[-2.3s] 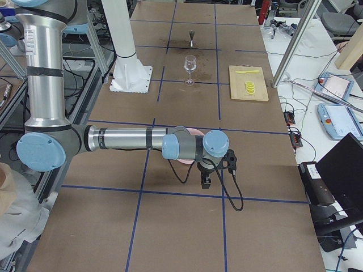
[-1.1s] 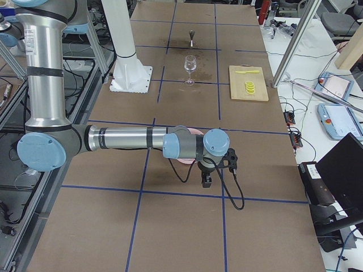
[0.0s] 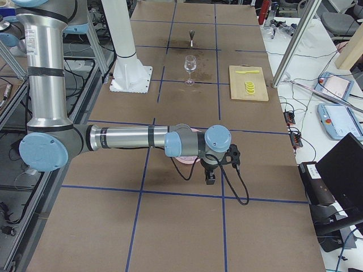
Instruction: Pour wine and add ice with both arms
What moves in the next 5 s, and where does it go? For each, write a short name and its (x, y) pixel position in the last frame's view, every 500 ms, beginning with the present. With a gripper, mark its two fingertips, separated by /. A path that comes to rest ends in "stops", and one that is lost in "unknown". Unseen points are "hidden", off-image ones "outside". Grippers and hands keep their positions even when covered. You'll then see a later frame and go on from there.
robot's left gripper: outside (214, 6)/(210, 9) (206, 18)/(203, 21) (195, 20)/(193, 24) (191, 23)/(189, 27) (189, 25)/(187, 30) (189, 28)/(188, 34) (190, 31)/(188, 37) (189, 34)/(188, 40) (190, 36)/(189, 42) (193, 34)/(191, 40)
robot's right gripper: (205, 160)/(208, 180) (206, 161)/(209, 180) (206, 160)/(210, 180) (207, 159)/(210, 179) (207, 159)/(211, 178) (208, 159)/(212, 178) (209, 158)/(212, 178) (209, 158)/(212, 177) stops

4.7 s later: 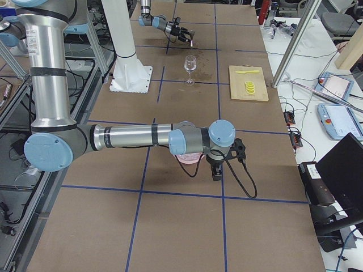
steel jigger: (192, 39) (192, 39) (192, 39) (192, 39) (192, 38) (193, 37) (195, 37) (197, 37) (199, 39) stops
robot's left gripper: (192, 35)/(190, 41) (193, 34)/(192, 40) (193, 35)/(192, 40) (193, 37)/(193, 41) (193, 38)/(193, 40) (194, 37)/(194, 38) (196, 35)/(196, 37) (200, 37)/(199, 39) (202, 39)/(201, 41) (203, 42)/(202, 44) (202, 42)/(201, 45)
robot's right gripper: (211, 157)/(214, 176) (211, 157)/(214, 176) (211, 156)/(215, 176) (211, 156)/(215, 175) (211, 156)/(215, 175) (211, 155)/(215, 174) (213, 150)/(218, 169) (213, 148)/(218, 166) stops

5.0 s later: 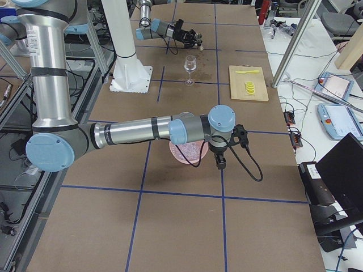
steel jigger: (200, 41) (197, 43) (195, 45) (194, 45) (195, 45) (195, 44) (196, 42) (197, 39) (198, 33) (198, 28) (197, 27)
robot's left gripper: (202, 42)/(201, 45) (199, 45)/(198, 48) (198, 46)/(197, 49) (198, 46)/(197, 49) (199, 44)/(198, 47) (200, 43)/(199, 45) (199, 42)/(198, 45) (200, 39)/(199, 42) (204, 28)/(203, 31) (202, 27)/(201, 29) (198, 24)/(197, 26)
robot's right gripper: (214, 146)/(219, 165) (213, 147)/(218, 166) (213, 148)/(218, 166) (213, 148)/(218, 167) (213, 149)/(218, 168) (213, 151)/(217, 170) (213, 155)/(217, 174) (214, 156)/(218, 176) (215, 156)/(219, 175) (217, 150)/(222, 169) (218, 144)/(224, 162)

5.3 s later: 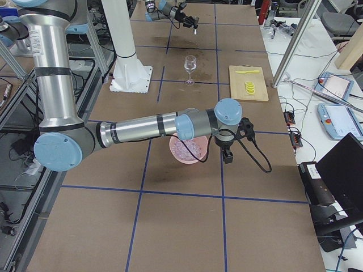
steel jigger: (196, 26) (195, 28) (195, 31) (194, 34) (192, 36) stops
robot's left gripper: (198, 26)/(197, 27) (198, 29)/(197, 30) (197, 32)/(196, 33) (195, 35)/(194, 36) (194, 37)/(193, 38) (193, 37)/(192, 38) (193, 38)/(192, 39) (193, 37)/(192, 39) (193, 35)/(190, 40) (189, 35)/(185, 39) (182, 32)/(177, 37)

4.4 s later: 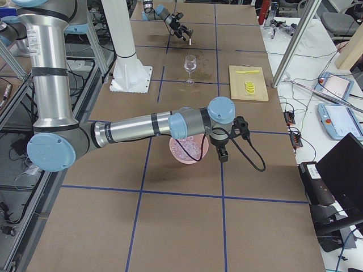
clear ice cube: (190, 152) (190, 152) (190, 152) (190, 152) (190, 152) (190, 152) (190, 150) (192, 142) (193, 134) (196, 116) (196, 86)
robot's left gripper: (190, 35)/(185, 40) (183, 33)/(178, 37) (180, 28)/(174, 32) (187, 20)/(182, 24) (195, 17)/(191, 20) (196, 15)/(194, 18) (196, 14)/(194, 16) (196, 14)/(194, 16) (197, 14)/(194, 16) (197, 13)/(194, 15) (199, 12)/(195, 14)
robot's right gripper: (215, 140)/(221, 158) (214, 141)/(220, 160) (210, 127)/(213, 145) (200, 119)/(203, 135) (190, 132)/(191, 147) (190, 136)/(190, 151) (190, 139)/(189, 152) (189, 143)/(189, 152) (190, 141)/(190, 144) (199, 112)/(199, 115) (200, 80)/(199, 83)

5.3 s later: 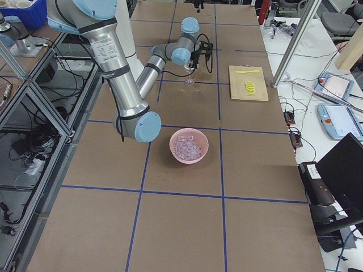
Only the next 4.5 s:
clear ice cube: (193, 68) (192, 63) (190, 58) (189, 55) hidden hidden hidden hidden hidden (191, 67)
robot's left gripper: (202, 9)/(198, 12) (209, 1)/(205, 7) outside/(207, 5) outside/(207, 4) outside/(207, 4) outside/(208, 4) outside outside outside outside
robot's right gripper: (196, 65)/(195, 68) (189, 55)/(188, 57) (189, 53)/(188, 56) (190, 53)/(188, 56) (191, 51)/(188, 59) (195, 59)/(190, 70) (202, 80)/(198, 93) (208, 117)/(209, 131) (209, 149)/(213, 167) (209, 153)/(213, 171)

